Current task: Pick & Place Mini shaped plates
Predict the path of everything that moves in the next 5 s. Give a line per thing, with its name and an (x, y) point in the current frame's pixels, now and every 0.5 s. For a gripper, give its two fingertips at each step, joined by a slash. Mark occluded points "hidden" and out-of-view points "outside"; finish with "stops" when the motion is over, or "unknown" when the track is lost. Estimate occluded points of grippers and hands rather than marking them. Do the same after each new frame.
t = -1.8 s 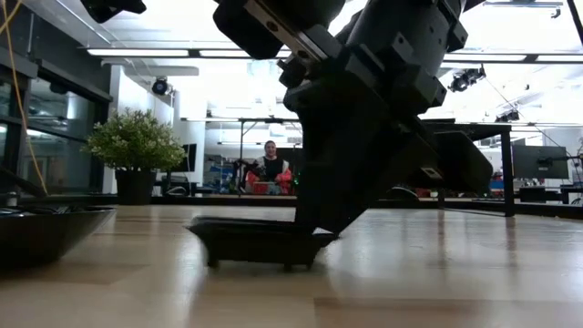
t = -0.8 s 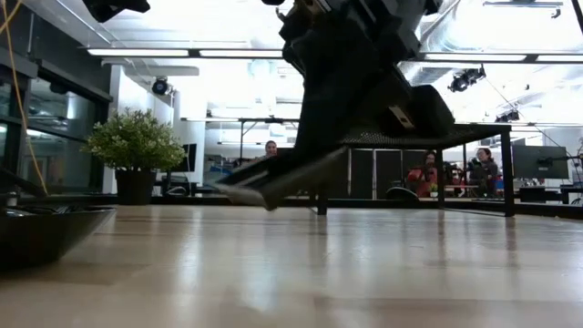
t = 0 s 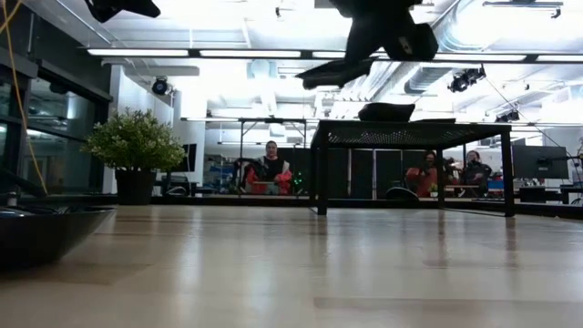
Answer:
black rectangular mini plate: (335, 72) (351, 44) (345, 60) (343, 89) (341, 99) (349, 105) hidden hidden hidden hidden hidden
robot's left gripper: (157, 14)/outside (176, 7)/outside (190, 29)/(195, 20) (212, 47)/(214, 42) (218, 56)/(220, 51) (216, 59)/(219, 53) (216, 60)/(219, 54) (214, 62)/(216, 57) (214, 62)/(216, 57) (209, 67)/(212, 62) (207, 69)/(210, 61)
robot's right gripper: (348, 66)/(348, 66) (364, 39)/(364, 39) (353, 56)/(353, 56) (353, 85)/(353, 85) (354, 96)/(354, 96) (363, 102)/(363, 102) (363, 108)/(363, 108) (358, 114)/(358, 114) (357, 113)/(360, 115) (351, 95)/(356, 98) (360, 60)/(364, 63)

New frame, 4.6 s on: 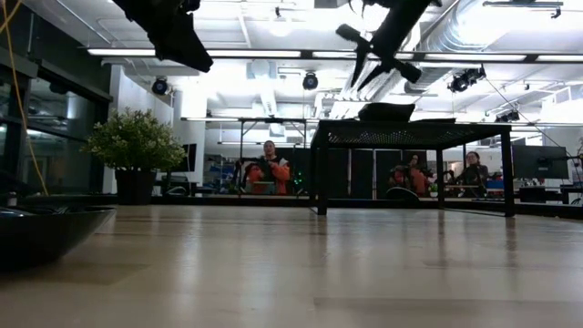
black teardrop mini plate: (33, 236) (33, 236) (33, 236) (33, 236) (33, 236) (33, 236) (36, 240) (44, 249) (52, 259) (56, 264) (56, 264)
robot's left gripper: (208, 68)/(211, 63) (204, 70)/(207, 62) (187, 68)/(186, 53) (169, 82)/(170, 66) (126, 120)/(131, 104) (71, 159)/(88, 141) outside/(17, 183) (11, 218)/(29, 203) (40, 199)/(45, 171) (100, 166)/(91, 115) (118, 149)/(100, 84)
robot's right gripper: (352, 88)/(356, 92) (363, 52)/(367, 56) (379, 41)/(383, 46) (395, 9)/(398, 18) outside outside outside outside outside outside outside

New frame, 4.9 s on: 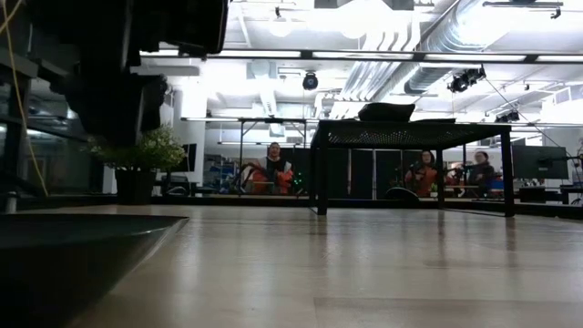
black teardrop mini plate: (56, 264) (56, 264) (56, 264) (56, 264) (56, 264) (56, 264) (56, 264) (56, 264) (80, 226) (103, 188) (185, 126)
robot's left gripper: (115, 152)/(99, 89) (134, 126)/(113, 74) (113, 161)/(78, 120) (107, 173)/(70, 142) (106, 215)/(59, 188) (93, 215)/(24, 182) (47, 250)/outside (58, 256)/outside (72, 253)/(60, 250) (124, 195)/(124, 195) (260, 72)/(260, 72)

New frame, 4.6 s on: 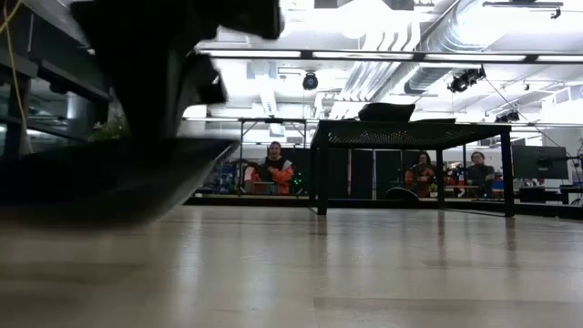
black teardrop mini plate: (108, 180) (205, 112) (302, 44) (361, 2) (361, 2) (360, 2) (368, 1) (375, 4) (379, 9) (384, 15) (395, 26)
robot's left gripper: (147, 168)/(147, 167) (278, 49)/(278, 49) outside outside outside outside outside outside outside outside outside
robot's right gripper: outside outside outside outside outside outside outside outside (384, 6)/(384, 6) (396, 19)/(396, 19) (403, 23)/(403, 23)

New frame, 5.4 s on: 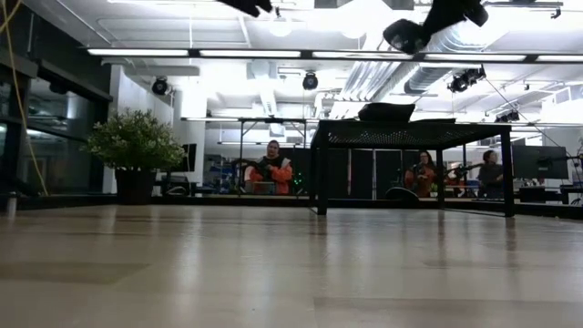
black teardrop mini plate: (405, 36) (407, 73) (413, 87) (419, 96) (426, 105) (433, 111) (433, 111) (431, 111) (432, 114) (435, 119) (435, 121)
robot's left gripper: (257, 14)/(269, 10) (231, 17)/(237, 7) (219, 6)/outside (216, 2)/outside outside stops
robot's right gripper: (419, 37)/(419, 37) (420, 73)/(420, 73) (430, 77)/(430, 77) (423, 81)/(423, 81) (427, 104)/(427, 104) (435, 110)/(435, 110) (432, 110)/(432, 110) (432, 109)/(432, 109) (438, 117)/(438, 117) (434, 118)/(434, 118) (434, 113)/(437, 117)

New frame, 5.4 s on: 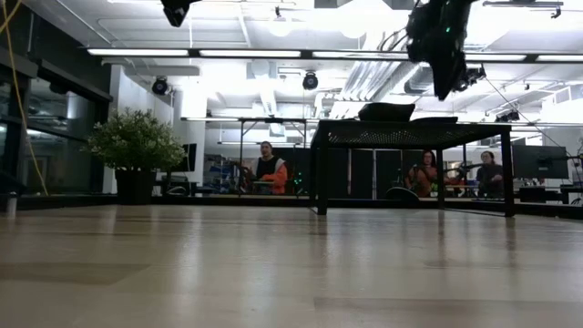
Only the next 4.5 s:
robot's left gripper: outside (197, 13)/outside (150, 32)/(144, 8) (52, 42)/(32, 7) outside outside outside outside outside outside
robot's right gripper: (437, 98)/(441, 102) (447, 57)/(450, 61) (446, 40)/(447, 46) (444, 35)/(443, 41) (443, 30)/(440, 38) (443, 29)/(439, 37) (443, 28)/(439, 36) (443, 28)/(439, 36) (449, 20)/(445, 28) (456, 7)/(454, 16)

